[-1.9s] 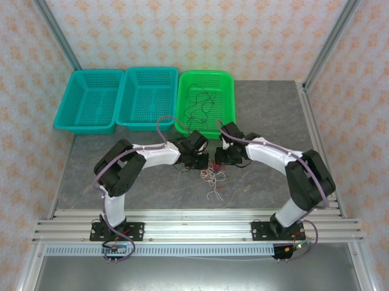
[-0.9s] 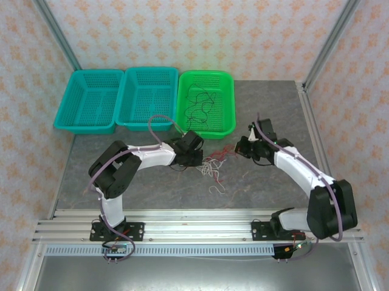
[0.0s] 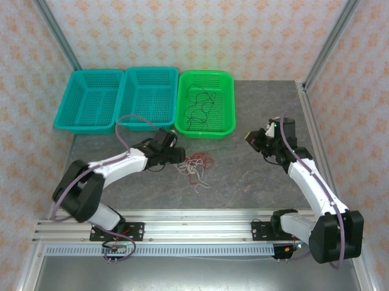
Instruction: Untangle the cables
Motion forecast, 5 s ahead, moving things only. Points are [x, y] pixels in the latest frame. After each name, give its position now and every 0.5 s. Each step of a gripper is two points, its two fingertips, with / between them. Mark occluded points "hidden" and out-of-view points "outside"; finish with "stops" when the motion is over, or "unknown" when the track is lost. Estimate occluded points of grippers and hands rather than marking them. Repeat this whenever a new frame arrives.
black cable: [220, 152] [215, 149] [231, 120] [237, 94] [237, 69] [236, 44] [226, 58] [222, 50] [212, 56] [204, 88] [203, 106]
white cable: [194, 173] [194, 174] [194, 175] [192, 175] [190, 173] [187, 172] stops
white cable: [188, 167] [188, 168] [187, 168] [184, 168] [181, 169] [177, 169] stops
white cable: [189, 167] [189, 168] [188, 168] [186, 169] [182, 170] [179, 170] stops
red cable: [197, 165] [194, 167] [195, 165] [194, 163] [191, 163] [188, 162] stops
red cable: [203, 161] [200, 161] [198, 158] [195, 156] [191, 156] [188, 156] stops
robot's left gripper: [172, 156]/[182, 155] [201, 149]/[213, 157] [193, 151]/[201, 154] [183, 155]/[193, 158] [175, 156]/[190, 159] [167, 130]/[188, 135] [143, 132]/[166, 134] [141, 136]/[165, 139] [141, 137]/[164, 140] [141, 139]/[164, 141] [140, 141]/[164, 143]
robot's right gripper: [247, 137]/[247, 137] [232, 132]/[232, 132] [249, 102]/[249, 102] [301, 50]/[301, 50] [326, 19]/[326, 19] outside [231, 28]/[231, 28] [220, 36]/[220, 36] [233, 4]/[233, 4] [204, 75]/[204, 75] [210, 93]/[222, 95]

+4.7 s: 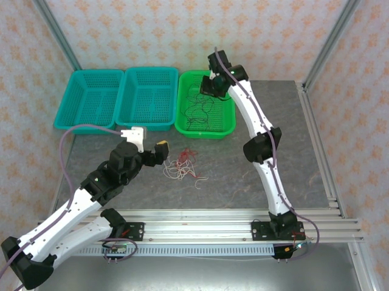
black cable: [202, 104] [204, 107] [205, 109] stops
white cable: [187, 172] [187, 172] [187, 172] [187, 172] hidden hidden [192, 170] [194, 155] [186, 146] [207, 153] [208, 158]
white cable: [176, 169] [176, 169] [176, 169] [176, 169] hidden hidden [190, 178] [194, 172] [203, 162] [211, 158] [211, 163]
white cable: [178, 170] [178, 170] [178, 170] [178, 170] hidden hidden [191, 178] [194, 173] [202, 164] [211, 159] [211, 164]
red cable: [188, 162] [188, 162] [188, 162] [188, 162] [188, 162] [188, 162] [195, 165] [189, 164] [198, 157] [210, 155] [209, 159]
red cable: [187, 156] [187, 156] [187, 156] [187, 156] [187, 156] [187, 156] [194, 163] [188, 162] [196, 156] [209, 154] [209, 159]
robot's left gripper: [140, 139]/[164, 142] [142, 142]/[165, 144] [152, 153]/[172, 152] [180, 169]/[195, 173] [200, 178]/[210, 186] [210, 171]/[210, 171] [197, 150]/[197, 150] [195, 128]/[195, 128] [160, 145]/[160, 145] [162, 164]/[172, 166] [191, 152]/[202, 163]
robot's right gripper: [203, 91]/[207, 92] [223, 85]/[237, 87] [247, 115]/[262, 113] [231, 157]/[242, 163] [236, 156]/[247, 160] [235, 163]/[246, 166] [200, 173]/[209, 160] [189, 152]/[193, 149] [206, 144]/[206, 144] [216, 141]/[216, 141] [215, 144]/[215, 144]

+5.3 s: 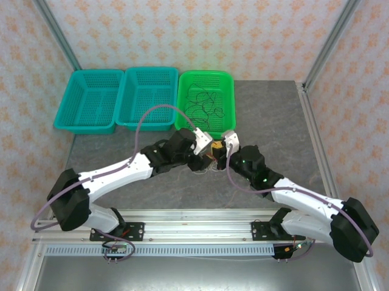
white cable: [207, 161] [203, 152] [187, 140] [169, 135] [167, 131] [159, 92] [157, 98] stops
white cable: [211, 166] [216, 161] [230, 160] [245, 165] [244, 168] [242, 169] [241, 170] [236, 171] [231, 173] [225, 174] [224, 174]
white cable: [211, 167] [214, 162] [227, 161] [242, 165] [239, 165] [237, 165] [235, 167] [227, 171] [219, 175] [211, 180] [209, 181]
red cable: [210, 159] [213, 158] [226, 157] [240, 157] [237, 157] [235, 158] [232, 161] [224, 165] [215, 170] [205, 175] [204, 176]
red cable: [210, 159] [213, 157] [226, 157] [243, 157] [242, 157] [240, 157] [238, 159] [228, 164] [216, 170] [205, 176] [202, 178]
robot's left gripper: [200, 147]/[210, 158] [198, 140]/[199, 140] [174, 125]/[174, 125] [155, 124]/[155, 124] [157, 119]/[157, 119] [144, 70]/[144, 70] [132, 84]/[153, 79] [146, 100]/[166, 100] [177, 127]/[195, 131] [223, 152]/[230, 152] [218, 164]/[225, 164]
robot's right gripper: [213, 144]/[213, 144] [215, 145]/[217, 144] [240, 149]/[243, 149] [262, 153]/[262, 153] [254, 150]/[254, 150] [253, 149]/[253, 149] [250, 151]/[250, 151] [224, 155]/[225, 155] [216, 148]/[228, 147] [270, 149]/[278, 158] [270, 150]/[278, 160]

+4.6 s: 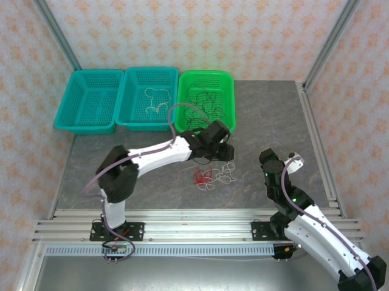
white cable: [224, 174] [224, 174] [224, 174] [226, 160] [225, 149] [212, 142] [202, 138] [208, 145] [213, 151] [216, 153] [213, 147]
white cable: [209, 181] [209, 181] [209, 181] [209, 178] [209, 176] [211, 175] [212, 172] [213, 167] [213, 163] stops
red cable: [204, 176] [204, 176] [204, 176] [204, 173] [204, 172] [204, 172] [205, 172] [208, 173] [210, 173] stops
robot's left gripper: [224, 155]/[231, 155] [218, 164]/[225, 164] [223, 166]/[223, 166] [231, 144]/[231, 144] [230, 127]/[230, 127] [184, 105]/[184, 105] [146, 115]/[146, 115] [155, 156]/[159, 155] [189, 139]/[194, 144] [209, 153]/[217, 160] [219, 155]/[219, 156]
robot's right gripper: [270, 150]/[277, 159] [270, 150]/[278, 160] [270, 151]/[278, 160] [245, 149]/[256, 152] [221, 156]/[235, 148] [226, 145]/[229, 144] [231, 148]/[231, 148] [219, 133]/[219, 133] stops

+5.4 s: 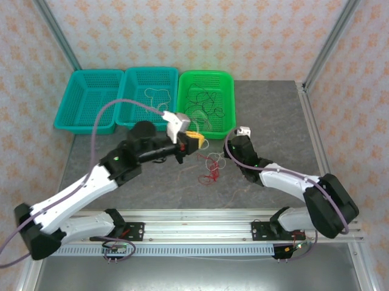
white cable: [200, 128] [162, 107] [159, 99] [156, 92] [155, 89] stops
white cable: [216, 161] [217, 161] [217, 161] [216, 161] [216, 161] [216, 161] [216, 161] [215, 154] [215, 146] [188, 138] [169, 121]
red cable: [210, 169] [210, 169] [210, 169] [210, 169] [210, 169] [210, 169] [210, 170] [211, 166] [211, 162] [230, 163] [234, 158]
red cable: [208, 178] [208, 178] [208, 178] [208, 178] [208, 178] [208, 178] [208, 178] [210, 166] [209, 157] [229, 154] [235, 152]
robot's left gripper: [204, 138]/[204, 138] [166, 107]/[166, 107] [145, 72]/[145, 72] [140, 76]/[154, 71] [166, 98]/[179, 97] [212, 158]/[225, 164] [223, 155]/[229, 160] [220, 134]/[220, 134] [221, 132]/[221, 132] [182, 109]/[182, 109] [151, 97]/[151, 97]
robot's right gripper: [228, 141]/[232, 141] [235, 149]/[239, 150] [233, 133]/[245, 138] [240, 134]/[252, 140] [238, 137]/[251, 143] [248, 144]/[262, 153] [257, 147]/[269, 157] [230, 154]/[243, 155] [206, 150]/[216, 148] [230, 152]/[233, 154] [232, 146]/[238, 150]

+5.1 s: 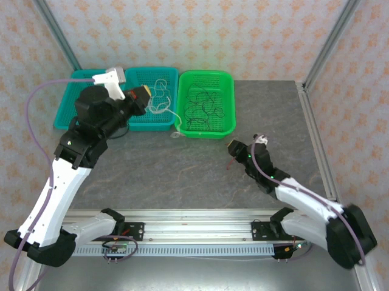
white cable: [167, 117] [154, 91] [151, 93] [149, 102] [145, 104] stops
red cable: [233, 157] [231, 156] [230, 155] [230, 155] [230, 155] [230, 155] [230, 155] [230, 155] [224, 156] [215, 154] [193, 147]
robot's left gripper: [147, 88]/[147, 88] [139, 54]/[139, 54] [144, 71]/[145, 70] [134, 78]/[147, 70] [166, 97]/[180, 94] [213, 157]/[226, 158] [219, 159]/[228, 159] [226, 158]/[228, 158] [226, 155]/[226, 155] [211, 155]/[211, 155] [184, 144]/[184, 144]
robot's right gripper: [233, 143]/[242, 148] [249, 136]/[259, 141] [246, 140]/[258, 146] [244, 141]/[256, 147] [235, 149]/[248, 155] [236, 152]/[246, 160] [241, 153]/[251, 162] [243, 155]/[252, 163] [237, 156]/[246, 163] [244, 161]/[244, 161] [259, 165]/[259, 165]

